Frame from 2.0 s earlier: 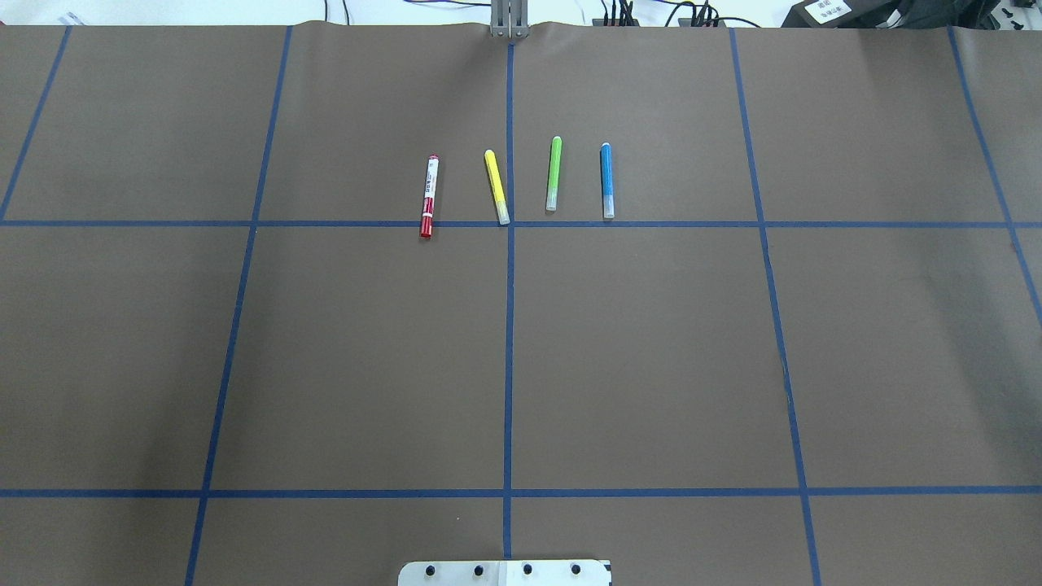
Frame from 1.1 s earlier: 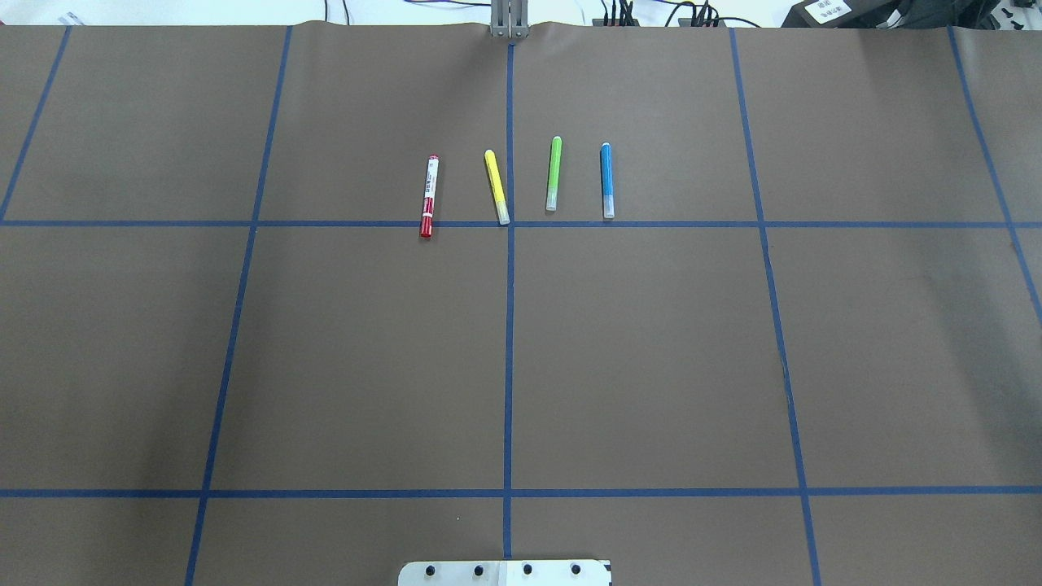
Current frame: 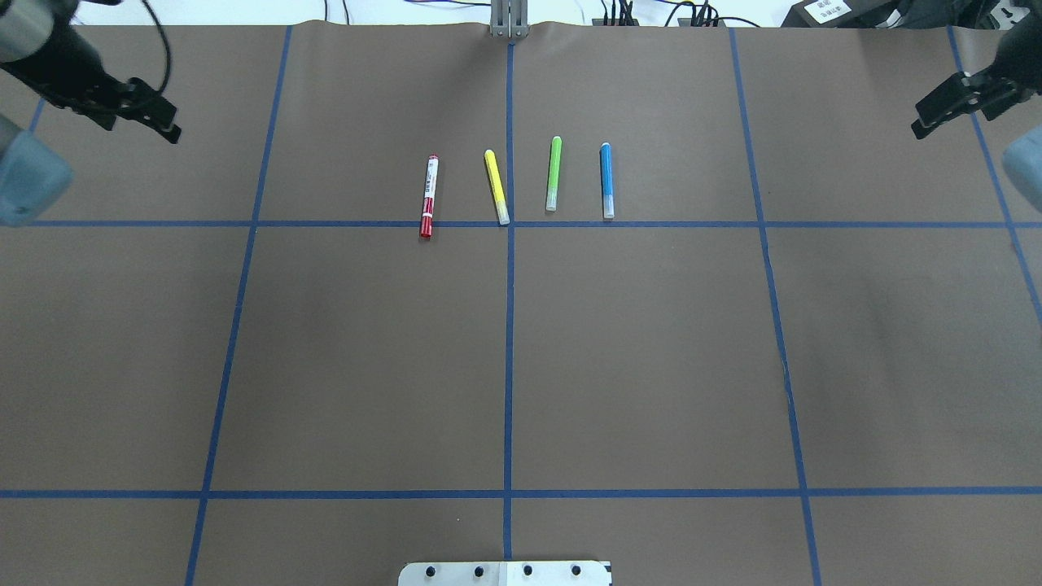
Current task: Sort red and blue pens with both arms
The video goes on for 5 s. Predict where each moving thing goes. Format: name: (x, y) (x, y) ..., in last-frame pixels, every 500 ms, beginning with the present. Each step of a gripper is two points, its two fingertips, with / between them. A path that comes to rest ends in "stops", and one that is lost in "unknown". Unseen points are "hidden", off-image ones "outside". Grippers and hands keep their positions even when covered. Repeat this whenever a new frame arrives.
robot's left gripper: (117, 128)/(176, 140) (299, 145)/(355, 154) (381, 161)/(438, 168) (396, 179)/(451, 187) (402, 201)/(455, 209) (412, 208)/(450, 212) (432, 203)/(432, 203) (427, 188)/(427, 188) (415, 202)/(448, 202) (407, 208)/(457, 209) (412, 214)/(452, 215)
robot's right gripper: (925, 134)/(990, 116) (851, 137)/(915, 117) (841, 166)/(904, 149) (789, 181)/(849, 166) (765, 164)/(826, 155) (756, 157)/(817, 149) stops

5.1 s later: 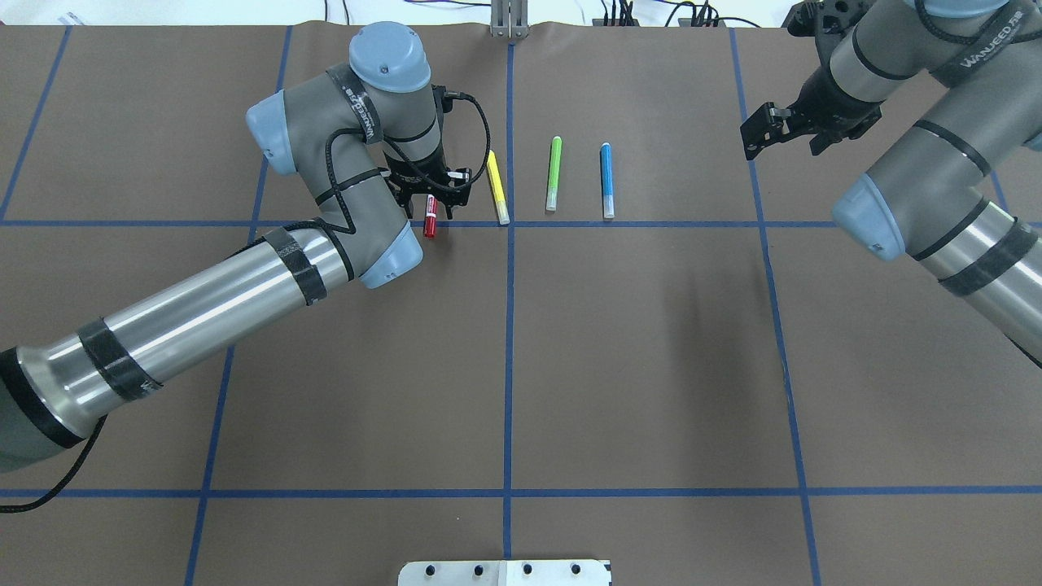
red and white pen: (433, 197) (433, 197) (430, 197) (425, 182) (408, 155) (387, 126) (378, 121) stops
robot's left gripper: (413, 214)/(452, 215) (417, 219)/(450, 220) (419, 223)/(449, 224) (429, 213)/(438, 214) (411, 178)/(421, 177) (391, 152)/(402, 151) (382, 145)/(392, 145) stops
robot's right gripper: (752, 156)/(813, 151) (752, 157)/(813, 152) (753, 157)/(814, 152) (753, 156)/(814, 151) (723, 145)/(783, 141) (642, 147)/(699, 142) (604, 167)/(657, 160) (585, 185)/(636, 181) (586, 192)/(632, 190) (594, 197)/(635, 196) (599, 200)/(633, 198)

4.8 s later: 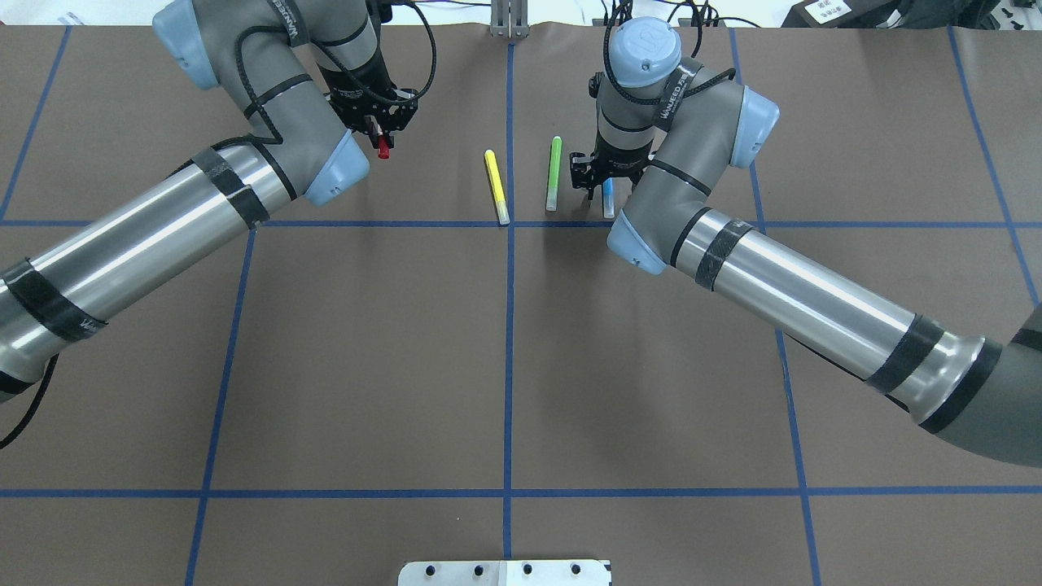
red and white pen: (378, 120) (375, 120) (362, 120) (293, 125) hidden hidden hidden hidden hidden hidden hidden
blue pen: (607, 181) (610, 180) (615, 176) (645, 150) (729, 138) (806, 127) hidden hidden hidden hidden hidden
robot's left gripper: (381, 145)/(391, 145) (380, 146)/(390, 146) (365, 144)/(376, 144) (257, 164)/(268, 164) (71, 228)/(83, 229) outside outside outside outside outside outside
robot's right gripper: (597, 199)/(635, 198) (606, 200)/(626, 200) (610, 197)/(620, 197) (620, 165)/(631, 166) (688, 151)/(699, 151) (817, 157)/(829, 154) (972, 157)/(984, 151) outside outside outside outside

